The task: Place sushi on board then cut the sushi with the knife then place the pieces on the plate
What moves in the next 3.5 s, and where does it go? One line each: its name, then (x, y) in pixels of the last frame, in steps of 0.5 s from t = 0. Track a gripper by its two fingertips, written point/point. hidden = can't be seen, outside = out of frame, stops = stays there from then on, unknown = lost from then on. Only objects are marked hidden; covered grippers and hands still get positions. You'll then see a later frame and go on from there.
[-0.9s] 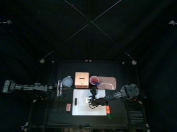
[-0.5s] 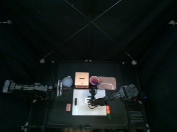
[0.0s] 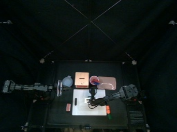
right gripper: (87, 101)/(93, 99) (89, 99)/(95, 98) (92, 96)/(98, 93) (96, 89)/(101, 83) (97, 86)/(100, 79) (96, 86)/(96, 78) (93, 85)/(94, 77) (92, 85)/(92, 79)

